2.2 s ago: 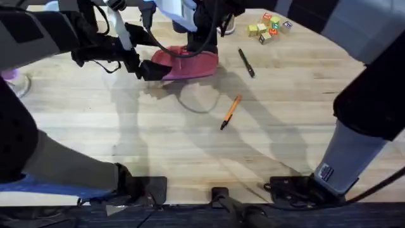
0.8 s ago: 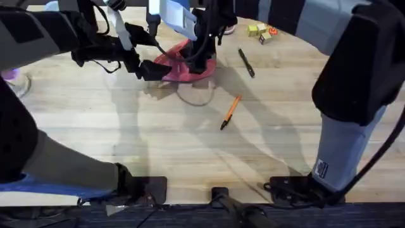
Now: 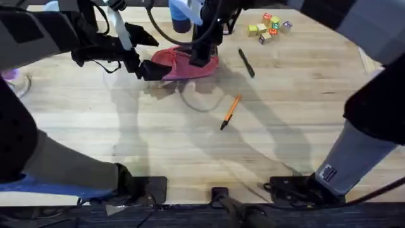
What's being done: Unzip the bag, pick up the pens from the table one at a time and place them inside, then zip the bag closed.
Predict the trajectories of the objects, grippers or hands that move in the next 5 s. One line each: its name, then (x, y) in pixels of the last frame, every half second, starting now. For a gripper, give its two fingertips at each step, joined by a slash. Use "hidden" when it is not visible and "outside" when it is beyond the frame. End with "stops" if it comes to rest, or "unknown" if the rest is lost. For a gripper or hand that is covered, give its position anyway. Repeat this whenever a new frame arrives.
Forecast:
robot's left gripper: (159, 45)/(171, 66) (159, 45)/(171, 66) (161, 44)/(172, 65) (161, 43)/(173, 65) (165, 44)/(175, 65) (145, 45)/(160, 65) (122, 42)/(145, 64) (117, 44)/(142, 65) stops
robot's right gripper: (191, 58)/(195, 28) (225, 48)/(239, 21) (239, 52)/(261, 35) (240, 50)/(265, 37) (240, 50)/(265, 37) (240, 50)/(265, 37) (240, 48)/(265, 36) (237, 55)/(262, 46) (236, 63)/(260, 57) (234, 65)/(254, 61) (245, 62)/(246, 62)

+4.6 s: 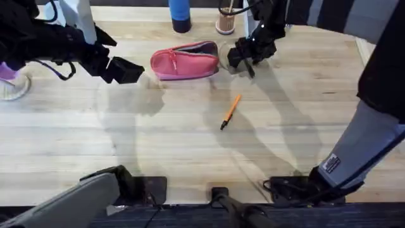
dark green pen: (247, 63) (246, 63) (249, 20) (219, 23) (206, 42) hidden hidden (202, 54) hidden (193, 64) (195, 65)
robot's right gripper: (236, 64)/(252, 61) (246, 61)/(247, 61) (246, 14)/(246, 14) (222, 23)/(222, 23) (207, 36)/(207, 35) (206, 52)/(206, 52) (206, 47)/(206, 47) (196, 50)/(196, 50) (184, 57)/(184, 57) (189, 73)/(179, 46) (193, 75)/(191, 44)

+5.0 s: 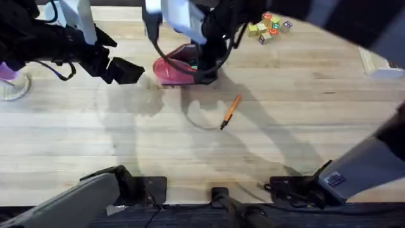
orange pen: (231, 112) (231, 112) (231, 112) (231, 112) (231, 112) (231, 112) (231, 112) (232, 112) (231, 106) (234, 79) (232, 46)
robot's right gripper: (193, 75)/(191, 44) (206, 86)/(228, 64) (211, 75)/(245, 68) (224, 80)/(258, 87) (224, 90)/(251, 102) (221, 93)/(245, 106) (224, 94)/(244, 106) (240, 102)/(241, 103) (239, 95)/(239, 95) (239, 60)/(239, 60) (226, 26)/(226, 25)

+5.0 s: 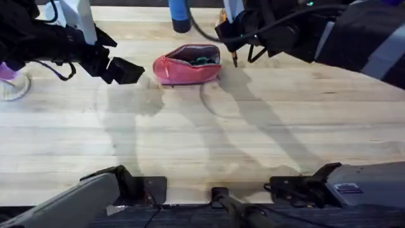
dark green pen: (195, 63) (195, 63) (195, 63) hidden hidden hidden hidden hidden (190, 70) hidden hidden
orange pen: (232, 46) hidden hidden hidden hidden hidden hidden hidden (192, 67) (197, 62) hidden
robot's left gripper: (118, 45)/(142, 66) (118, 45)/(142, 66) (118, 46)/(142, 68) (118, 46)/(142, 68) (118, 46)/(142, 68) (118, 46)/(142, 68) (118, 46)/(142, 68) (119, 46)/(142, 68) (119, 46)/(142, 68) (120, 46)/(143, 68) (115, 51)/(136, 76)
robot's right gripper: (226, 26)/(226, 25) (215, 14)/(215, 14) (201, 22)/(201, 22) (193, 47)/(193, 47) (185, 60)/(185, 60) (184, 61)/(184, 61) (182, 60)/(182, 60) (183, 73)/(179, 47) (182, 70)/(181, 39) (177, 55)/(189, 22) (177, 61)/(195, 35)

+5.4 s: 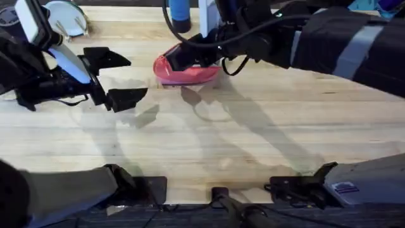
robot's right gripper: (174, 57)/(200, 44) (178, 63)/(204, 51) (175, 60)/(203, 55) (153, 75)/(185, 67) (139, 63)/(174, 55) (140, 69)/(174, 61) (140, 65)/(172, 59) (144, 63)/(173, 58) (154, 63)/(171, 61) (164, 64)/(168, 64) (167, 66)/(168, 66)

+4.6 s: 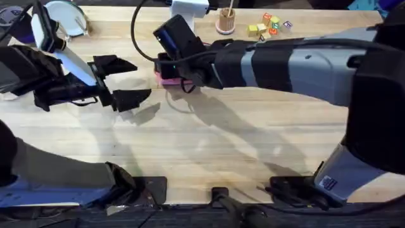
robot's left gripper: (137, 68)/(149, 88) (137, 68)/(149, 88) (137, 68)/(149, 88) (136, 63)/(149, 84) (145, 47)/(158, 71) (158, 45)/(169, 65) (159, 51)/(170, 68) (161, 58)/(172, 73) (167, 65)/(167, 65) stops
robot's right gripper: (165, 64)/(168, 64) (168, 66)/(168, 66) (169, 67)/(169, 67) (169, 57)/(169, 57) (170, 54)/(170, 54) (169, 54)/(169, 54) (169, 53)/(169, 53) (168, 53)/(168, 53) (168, 52)/(168, 52) (184, 51)/(184, 51) (232, 44)/(232, 44)

